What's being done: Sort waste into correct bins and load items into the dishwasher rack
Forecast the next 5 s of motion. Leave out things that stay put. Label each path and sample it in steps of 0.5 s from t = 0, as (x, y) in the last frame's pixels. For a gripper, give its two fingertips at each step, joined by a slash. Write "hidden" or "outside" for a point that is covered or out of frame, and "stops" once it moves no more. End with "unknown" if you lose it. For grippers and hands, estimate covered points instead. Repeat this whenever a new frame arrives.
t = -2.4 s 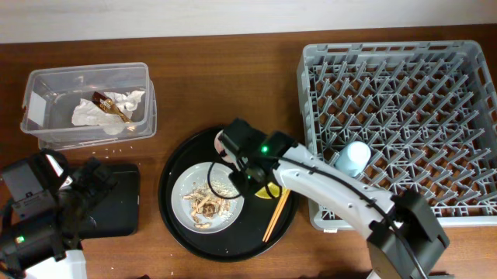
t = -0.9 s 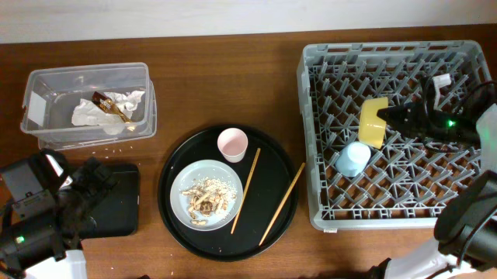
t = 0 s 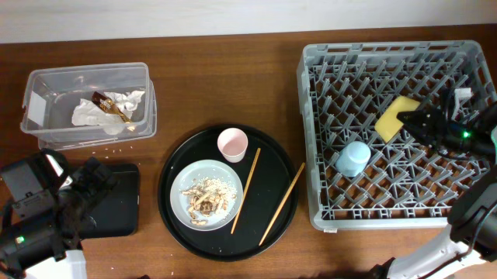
yellow bowl: (397, 119) (403, 135) (402, 141) (405, 147) hidden (406, 147) (406, 147) (406, 147) (406, 147) (406, 147) hidden
wooden chopstick: (282, 204) (282, 204) (282, 204) (282, 204) (282, 204) (282, 204) (282, 204) (299, 173) (320, 126) (326, 94) (328, 106)
robot's right gripper: (399, 116)/(399, 119) (444, 135)/(450, 141) (405, 122)/(405, 122) (418, 143)/(418, 144) (337, 160)/(345, 161) (278, 187)/(292, 188) (279, 200)/(289, 203) (284, 205)/(285, 205) (339, 111)/(340, 111) (310, 100)/(340, 99) (313, 92)/(349, 93)

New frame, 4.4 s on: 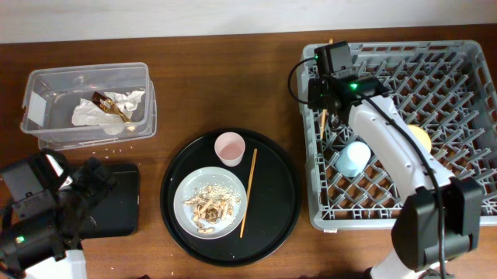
wooden chopstick: (326, 89) (327, 106) (330, 107) (329, 107) (337, 99) (323, 116) (322, 124) stops
robot's right gripper: (321, 92)/(332, 92) (304, 107)/(343, 107) (337, 74)/(354, 80) (331, 86)/(336, 88) (336, 65)/(337, 65) (312, 83)/(328, 81) (302, 124)/(321, 123) (271, 162)/(281, 164) (243, 150)/(261, 150) (212, 159)/(228, 150) (211, 157)/(218, 153)

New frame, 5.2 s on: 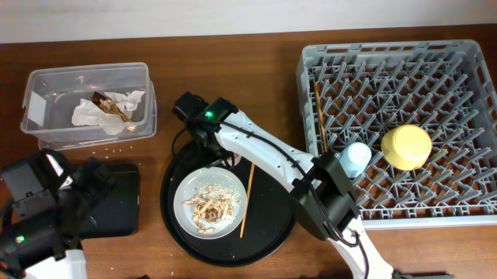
pink cup: (230, 149) (278, 104) (312, 99) (335, 101) (333, 103) (330, 102) (331, 102) (333, 102) (333, 104) (327, 99) (346, 105)
robot's right gripper: (217, 156)/(217, 156) (264, 103)/(264, 103) (359, 95)/(359, 95) (336, 97)/(336, 97) (345, 108)/(347, 112) (357, 126)/(360, 128) (319, 92)/(342, 89) (336, 100)/(349, 100) (350, 103)/(350, 103) (339, 99)/(339, 99) (355, 116)/(356, 119)

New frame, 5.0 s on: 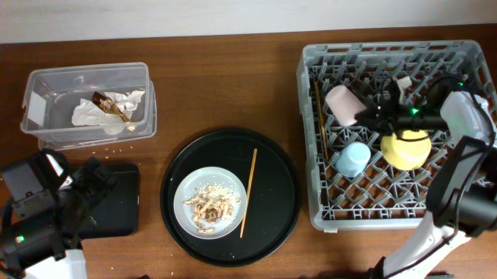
wooden chopstick: (248, 193) (248, 193) (248, 193) (248, 193) (248, 193) (275, 164) (320, 115) (322, 135) stops
pink cup: (346, 105) (352, 122) stops
robot's left gripper: (73, 202)/(106, 169) (72, 202)/(106, 169) (73, 202)/(106, 169) (72, 202)/(106, 169) (73, 202)/(106, 169) (73, 202)/(106, 169) (73, 202)/(106, 169) (73, 202)/(106, 169) (73, 202)/(106, 169) (124, 192)/(148, 164) (221, 189)/(263, 192)
robot's right gripper: (355, 116)/(356, 119) (364, 117)/(370, 119) (257, 150)/(262, 150) (252, 166)/(257, 167) (245, 172)/(252, 173) (269, 148)/(270, 148) (319, 90)/(327, 90) (336, 117)/(374, 121) (449, 143)/(494, 172) (438, 145)/(481, 170) (438, 145)/(481, 171)

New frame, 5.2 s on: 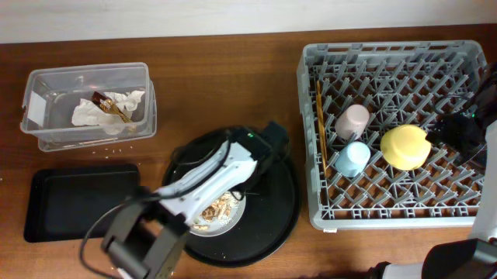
light grey plate: (209, 200) (209, 200) (206, 193) (176, 181) (120, 175) (116, 179) (113, 174) (81, 164) (154, 178) (217, 195) (224, 200)
food scraps: (210, 205) (210, 205) (208, 198) (179, 187) (124, 181) (106, 188) (108, 194) stops
black rectangular tray: (82, 202) (82, 202) (82, 202) (82, 202) (82, 202) (88, 192) stops
robot's left gripper: (226, 189)/(259, 191) (240, 188)/(249, 187) (242, 189)/(242, 189) (218, 174)/(218, 174) (156, 151)/(156, 151) (128, 145)/(128, 145) (101, 143)/(101, 143) (67, 147)/(67, 147) (149, 171)/(149, 171) (249, 187)/(249, 187) (193, 186)/(225, 178)

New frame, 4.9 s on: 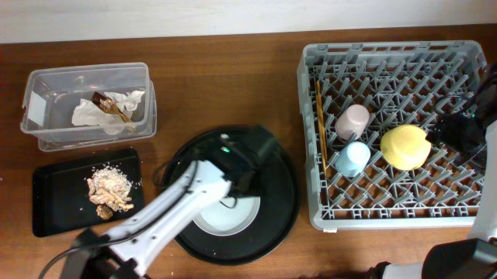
robot's left gripper: (225, 191)/(257, 187) (40, 208)/(53, 175) (11, 200)/(41, 183) (34, 203)/(42, 200) (38, 186)/(38, 186) (31, 184)/(46, 186) outside (11, 169)/(42, 138) stops
robot's right gripper: (438, 145)/(482, 171) (438, 145)/(482, 171) (438, 145)/(482, 171) (438, 145)/(482, 171) (438, 145)/(481, 171) (438, 145)/(481, 171) (438, 145)/(482, 171) (438, 145)/(482, 171) (372, 131)/(393, 151) (254, 167)/(293, 159) (248, 206)/(264, 204)

